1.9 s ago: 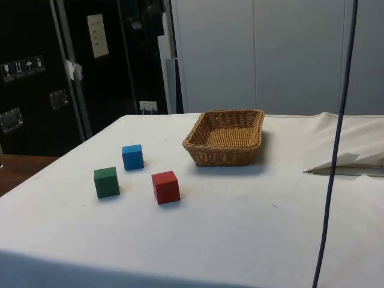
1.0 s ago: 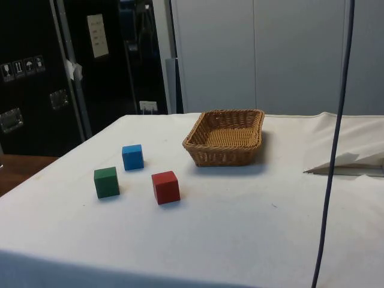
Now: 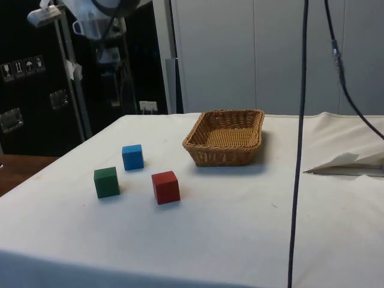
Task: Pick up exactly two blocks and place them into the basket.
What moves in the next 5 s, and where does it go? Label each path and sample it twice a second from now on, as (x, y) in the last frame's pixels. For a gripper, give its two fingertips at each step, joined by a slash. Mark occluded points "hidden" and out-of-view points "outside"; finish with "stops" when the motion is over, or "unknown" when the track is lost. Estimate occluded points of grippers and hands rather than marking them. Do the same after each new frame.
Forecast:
blue cube: (133, 157) (133, 157) (133, 157) (133, 157) (133, 157) (133, 157) (132, 153) (131, 149) (129, 129) (135, 113) (149, 102)
black two-finger gripper: (116, 107)/(124, 97) (115, 128)/(121, 113) (116, 137)/(122, 122) (120, 149)/(126, 134) (125, 157)/(130, 144) (131, 161)/(133, 152) (130, 157)/(132, 149) (129, 153)/(131, 145) (126, 132)/(131, 125) (133, 116)/(138, 110) (147, 104)/(152, 99)

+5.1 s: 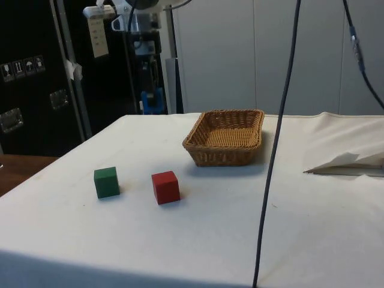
blue cube: (152, 100) (168, 95) (180, 94) (191, 98) (205, 107) (213, 118) (217, 127) stops
black two-finger gripper: (151, 102)/(155, 97) (167, 97)/(170, 92) (179, 97)/(182, 92) (190, 103)/(193, 97) (204, 112)/(207, 105) (211, 123)/(214, 116) (215, 131)/(218, 123) (214, 129)/(218, 119) (213, 124)/(217, 112) (204, 116)/(210, 104) (193, 114)/(200, 102)

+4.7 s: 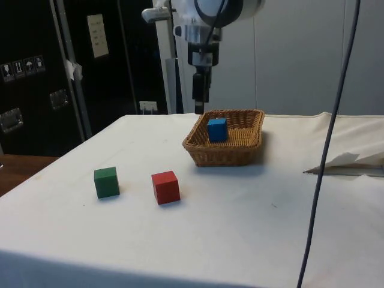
black two-finger gripper: (199, 112)/(206, 101) (188, 115)/(195, 104) (178, 118)/(185, 106) (169, 127)/(176, 114) (163, 145)/(170, 128) (164, 174)/(168, 154) (168, 190)/(167, 169) (161, 176)/(158, 157) (165, 188)/(157, 167) (171, 192)/(162, 173) (175, 188)/(166, 172)

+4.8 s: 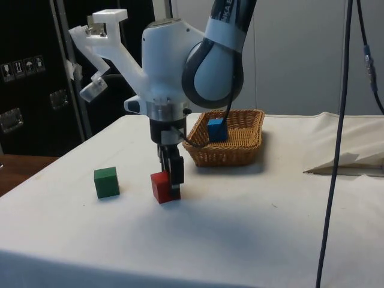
red cube: (166, 187) (164, 176) (162, 166) (160, 155) (161, 150) (162, 145) (164, 141) (174, 144) (173, 125) (179, 116) (195, 116)
black two-finger gripper: (176, 192)/(166, 175) (174, 183)/(166, 168) (171, 174)/(167, 160) (169, 164)/(168, 153) (169, 160)/(170, 149) (169, 155)/(172, 145) (171, 152)/(175, 142) (178, 154)/(185, 144) (176, 135)/(184, 127) (181, 125)/(189, 118) (196, 126)/(204, 118)

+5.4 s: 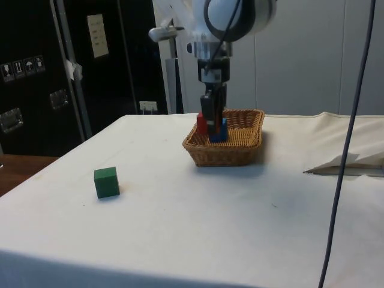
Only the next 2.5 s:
red cube: (209, 123) (218, 136) (217, 142) stops
black two-finger gripper: (211, 132)/(218, 125) (221, 145)/(227, 137) (219, 147)/(229, 134) (205, 136)/(216, 124) (192, 126)/(202, 114) (181, 117)/(191, 106)

